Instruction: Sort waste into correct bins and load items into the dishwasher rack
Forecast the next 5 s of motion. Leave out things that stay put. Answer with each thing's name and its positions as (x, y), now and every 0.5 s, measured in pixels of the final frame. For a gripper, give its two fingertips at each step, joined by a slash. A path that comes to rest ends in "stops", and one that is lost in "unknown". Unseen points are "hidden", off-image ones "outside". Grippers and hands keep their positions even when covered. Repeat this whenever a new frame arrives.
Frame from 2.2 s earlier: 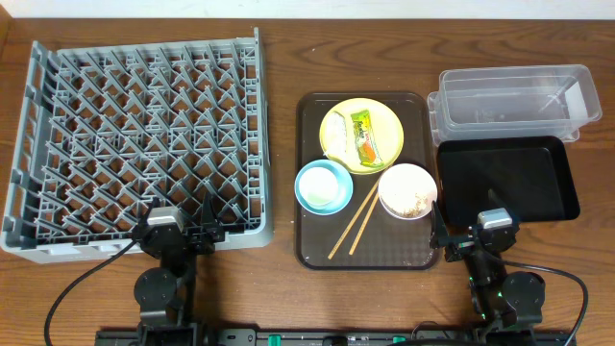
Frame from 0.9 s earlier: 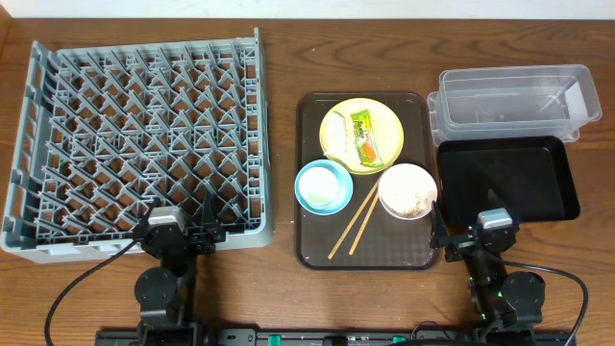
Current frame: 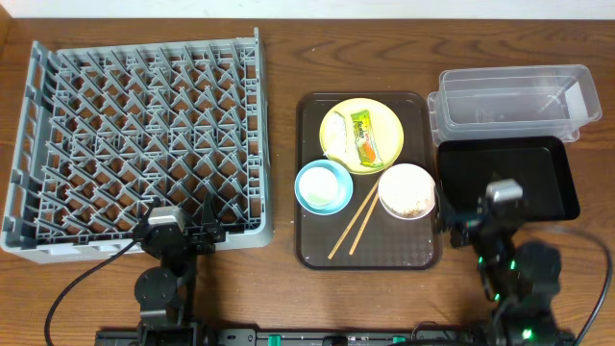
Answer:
green and yellow snack wrapper: (365, 138) (365, 138) (365, 138) (365, 138) (399, 80) hidden hidden (482, 112) stops
robot's right gripper: (437, 183)/(490, 174) (392, 146)/(436, 126) (368, 130)/(403, 120) (356, 153)/(375, 147) (384, 111)/(384, 111) (497, 80)/(497, 80) (486, 81)/(501, 98) (408, 84)/(432, 92) (342, 123)/(361, 122) (346, 132)/(348, 132) (351, 133)/(351, 133)

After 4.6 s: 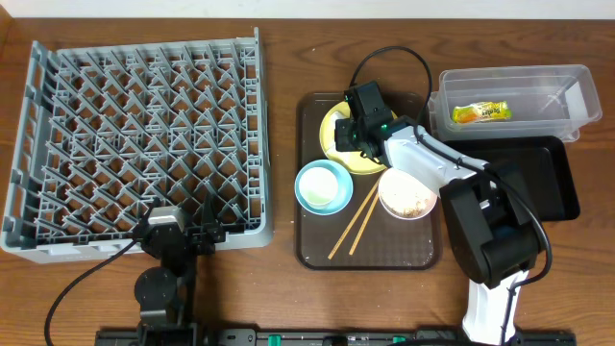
crumpled white napkin: (337, 135) (343, 128) (478, 65) (500, 122) hidden hidden (503, 124) stops
pale pink bowl: (407, 191) (407, 191) (407, 191) (407, 191) (407, 191) (407, 191) (407, 191) hidden (412, 186) (423, 178) (470, 167)
rice and food scraps: (408, 195) (408, 195) (408, 195) (408, 195) (408, 195) hidden hidden hidden (413, 190) (424, 183) (473, 173)
robot's right gripper: (347, 133)/(348, 133) (358, 122)/(358, 122) (481, 77)/(481, 77) (487, 89)/(509, 99) (436, 139)/(459, 141) (384, 192)/(402, 188) (385, 205)/(394, 204) (388, 203)/(388, 203) (388, 191)/(388, 191) (392, 178)/(392, 178) (461, 151)/(461, 151)

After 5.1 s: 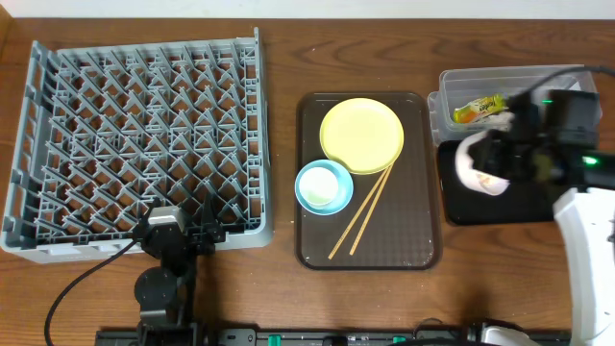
pale pink bowl: (483, 164) (489, 171) (485, 167) (495, 167) (498, 167) (497, 166) (497, 165) (497, 163) (460, 141) (422, 118) (401, 114)
rice and food scraps: (487, 172) (497, 186) (490, 192) (496, 194) (498, 195) (498, 194) (498, 194) stops
robot's right gripper: (475, 150)/(475, 150) (490, 162)/(490, 162) (498, 161)/(498, 161) (515, 163)/(515, 163) (496, 161)/(496, 161) (509, 163)/(509, 163) (509, 157)/(509, 157) (511, 158)/(511, 158) (501, 155)/(501, 155) (422, 112)/(422, 112) (360, 133)/(360, 133)

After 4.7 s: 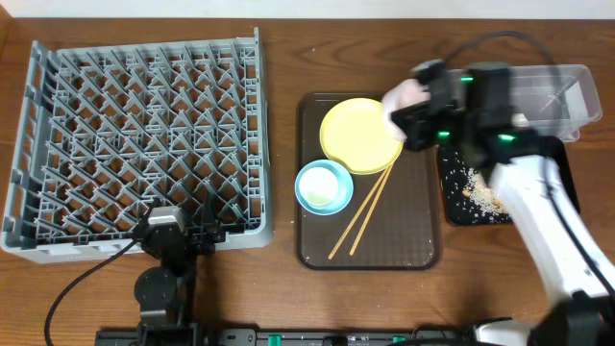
pale pink bowl: (407, 109) (396, 117) (385, 125) (374, 134) stops
white cup: (319, 185) (318, 186) (318, 187) (317, 188) (332, 174) (363, 127) (353, 133) (344, 133) (344, 132) (344, 129) (353, 125)
light blue bowl: (324, 187) (324, 187) (324, 187) (324, 187) (321, 201) (321, 194) stops
robot's left gripper: (160, 200)/(207, 195) (160, 200)/(207, 195) (160, 200)/(207, 195) (160, 200)/(207, 195) (159, 199)/(207, 194) (169, 211)/(213, 203) (209, 164)/(248, 160) (300, 123)/(309, 119) (345, 139)/(350, 133) (350, 139)/(355, 130) (354, 136)/(359, 127)
robot's right gripper: (387, 117)/(387, 117) (354, 145)/(356, 144) (346, 142)/(358, 135) (328, 185)/(332, 184) (344, 156)/(344, 156) (382, 122)/(382, 122) (370, 127)/(370, 127) (358, 123)/(358, 123) (356, 121)/(356, 121) (351, 121)/(351, 121) (338, 129)/(342, 123)

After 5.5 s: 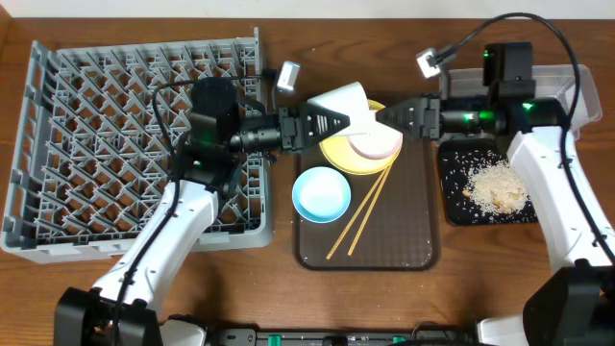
white cup: (341, 111) (286, 103) (200, 108) hidden (189, 186) stops
robot's left gripper: (340, 122)/(348, 120) (287, 116)/(303, 111) (188, 132)/(216, 123) (160, 185)/(191, 174) (167, 197)/(199, 187) (172, 177)/(212, 164) (264, 166)/(303, 173) (314, 177)/(347, 192) (339, 205)/(363, 221) (343, 208)/(352, 214) (343, 206)/(345, 208)
robot's right gripper: (377, 116)/(383, 113) (409, 123)/(421, 124) (439, 145)/(457, 144) (454, 149)/(476, 147) stops

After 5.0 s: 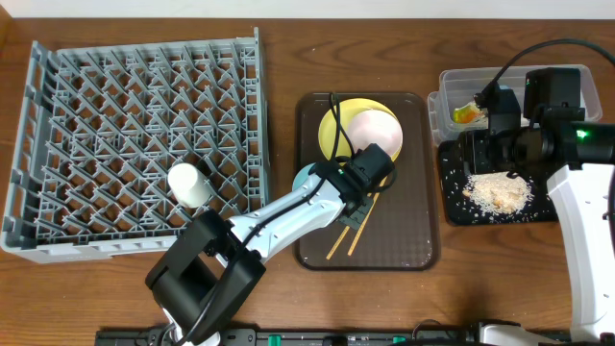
light blue bowl: (321, 189) (309, 179) (271, 123) (208, 96) (192, 101) (178, 106) (172, 109) (172, 109) (172, 109) hidden hidden
robot's left gripper: (343, 206)/(345, 208) (342, 197)/(343, 198) (273, 119)/(274, 120) (209, 90)/(209, 89) (186, 91)/(186, 90) (168, 118)/(172, 108) (146, 124)/(155, 109) (162, 80)/(176, 75) (178, 95)/(192, 91) (188, 144)/(202, 139) (202, 102)/(225, 99)

